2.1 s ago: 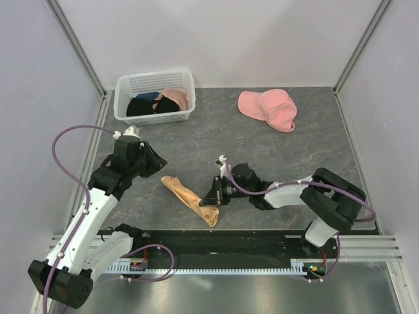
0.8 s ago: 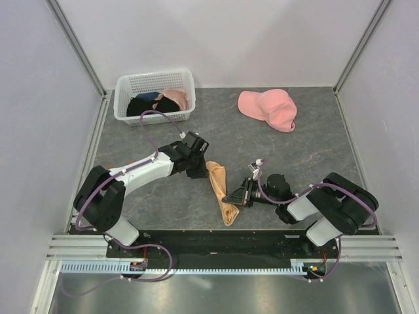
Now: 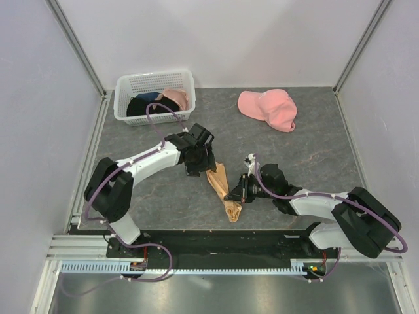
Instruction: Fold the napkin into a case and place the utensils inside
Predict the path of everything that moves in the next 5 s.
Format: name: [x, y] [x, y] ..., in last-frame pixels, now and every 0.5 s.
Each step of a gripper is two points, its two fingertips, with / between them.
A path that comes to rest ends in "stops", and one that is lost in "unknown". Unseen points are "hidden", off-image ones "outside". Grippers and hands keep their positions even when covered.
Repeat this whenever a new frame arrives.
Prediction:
peach cloth napkin: [224, 191] [224, 191] [219, 194] [183, 204] [182, 197] [186, 195] [193, 193] [202, 192] [205, 193] [207, 189] [208, 186]
robot's left gripper: [200, 175]/[215, 171] [205, 176]/[216, 172] [205, 173]/[205, 173] [166, 180]/[166, 180] [173, 169]/[173, 169] [180, 168]/[180, 168] [185, 165]/[193, 164] [184, 165]/[189, 164] [200, 167]/[202, 167] [210, 166]/[212, 166] [206, 160]/[208, 159]
robot's right gripper: [225, 198]/[225, 198] [225, 199]/[225, 199] [217, 203]/[217, 203] [182, 215]/[182, 215] [192, 217]/[198, 213] [196, 215]/[198, 214] [204, 213]/[204, 213] [214, 213]/[215, 212] [222, 209]/[231, 206] [208, 206]/[217, 202] [210, 209]/[213, 208]

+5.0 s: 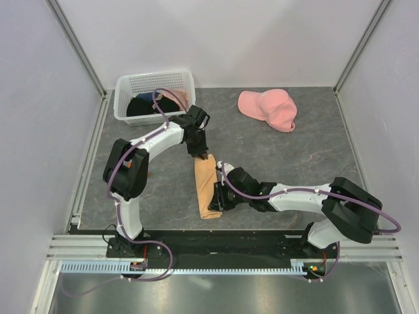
peach cloth napkin: [208, 186] [209, 186] [209, 186] [217, 180] [237, 174] [242, 173] [241, 174] [237, 184] [241, 188] [235, 184] [231, 181]
robot's left gripper: [205, 159]/[207, 158] [207, 160]/[209, 160] [192, 162]/[197, 161] [174, 169]/[180, 167] [175, 175]/[183, 173] [184, 168]/[190, 165] [183, 165]/[189, 163] [174, 165]/[181, 162] [145, 173]/[153, 165] [128, 176]/[134, 167] [113, 176]/[117, 169]
robot's right gripper: [209, 208]/[212, 207] [214, 211]/[217, 210] [205, 213]/[208, 212] [221, 206]/[224, 205] [250, 173]/[261, 174] [240, 173]/[247, 173] [217, 172]/[217, 172] [228, 199]/[230, 197] [248, 177]/[254, 176] [234, 168]/[238, 167] [214, 155]/[221, 152]

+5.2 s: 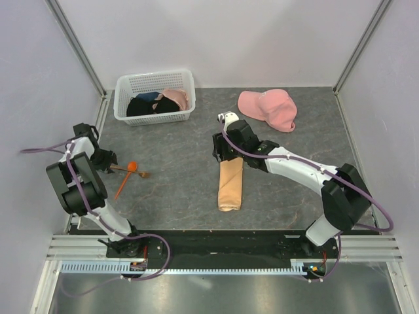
brown fork: [130, 171] [130, 171] [130, 171] [163, 154] [186, 159] [197, 174] [213, 198] [225, 215] [225, 212] [210, 165] [205, 146]
robot's left gripper: [113, 172]/[116, 165] [120, 171]/[123, 165] [120, 169]/[120, 169] [154, 143]/[154, 143] [180, 150]/[180, 150] [183, 159]/[185, 158] [193, 171]/[198, 182] [207, 203]/[206, 214] [206, 214]/[206, 214] [202, 174]/[202, 174] [199, 159]/[199, 159]
robot's right gripper: [214, 154]/[225, 149] [218, 158]/[229, 153] [220, 160]/[238, 154] [206, 156]/[223, 157] [190, 173]/[199, 168] [204, 177]/[204, 177] [220, 204]/[220, 204] [228, 219]/[228, 219] [226, 217]/[227, 212] [223, 150]/[242, 154] [209, 141]/[221, 147]

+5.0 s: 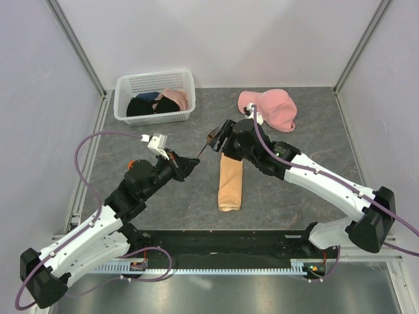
brown fork: [205, 147] [206, 145] [216, 147] [227, 149] [228, 153] [229, 158] [229, 163] [227, 174] [227, 183] stops
robot's left gripper: [199, 159]/[199, 159] [200, 156]/[200, 156] [197, 159]/[203, 159] [218, 189]/[218, 189] [225, 197]/[225, 197] [227, 201]/[227, 201] [225, 209]/[225, 209] [226, 209]/[226, 209] [226, 210]/[226, 210] [219, 201]/[225, 201] [146, 162]/[162, 153]
robot's right gripper: [209, 142]/[222, 148] [203, 141]/[210, 144] [219, 137]/[219, 137] [228, 138]/[228, 138] [229, 142]/[229, 142] [228, 146]/[228, 146] [230, 154]/[230, 154] [226, 166]/[226, 166] [227, 174]/[227, 174] [223, 165]/[236, 165] [231, 155]/[251, 151]

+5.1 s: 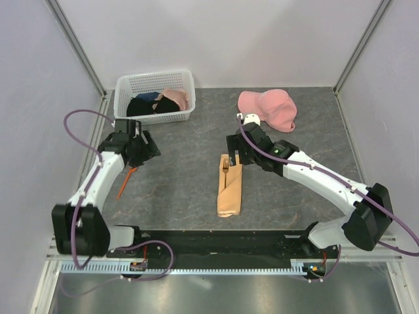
orange spoon: [128, 177] [128, 177] [129, 178] [161, 170] [201, 166] [211, 169] [210, 172] [208, 173] [208, 171] [210, 172] [214, 176]
robot's left gripper: [143, 163]/[159, 154] [124, 177]/[142, 172] [126, 178]/[132, 177] [151, 157]/[151, 157] [203, 168]/[203, 168] [207, 167]/[207, 167] [190, 158]/[199, 151] [198, 158]/[201, 156] [200, 158]/[200, 158] [198, 158]/[198, 158] [199, 162]/[199, 162]
robot's right gripper: [231, 157]/[251, 153] [232, 162]/[250, 156] [236, 164]/[254, 158] [229, 168]/[246, 163] [206, 186]/[217, 179] [212, 184]/[212, 184] [214, 188]/[214, 188] [208, 192]/[208, 192] [201, 175]/[209, 172] [203, 174]/[209, 170] [206, 172]/[206, 172]

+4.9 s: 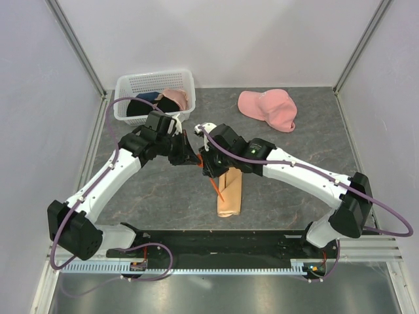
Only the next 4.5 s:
orange spoon: [210, 177] [232, 170] [232, 165] [232, 164] [235, 165] [237, 170] [234, 177] [233, 181] [233, 181] hidden
robot's left gripper: [200, 162]/[200, 162] [193, 167]/[197, 166] [215, 193]/[215, 193] [231, 207]/[231, 207] [232, 210]/[232, 210] [233, 211]/[233, 211] [233, 211]/[233, 211] [233, 211]/[233, 211] [235, 205]/[235, 205] [218, 203]/[218, 203]
robot's right gripper: [205, 172]/[206, 171] [229, 165]/[229, 165] [231, 155]/[231, 155] [232, 151]/[232, 151] [235, 157]/[235, 157] [237, 163]/[237, 163] [235, 171]/[235, 171] [236, 176]/[236, 176] [230, 164]/[240, 165] [223, 180]/[227, 180]

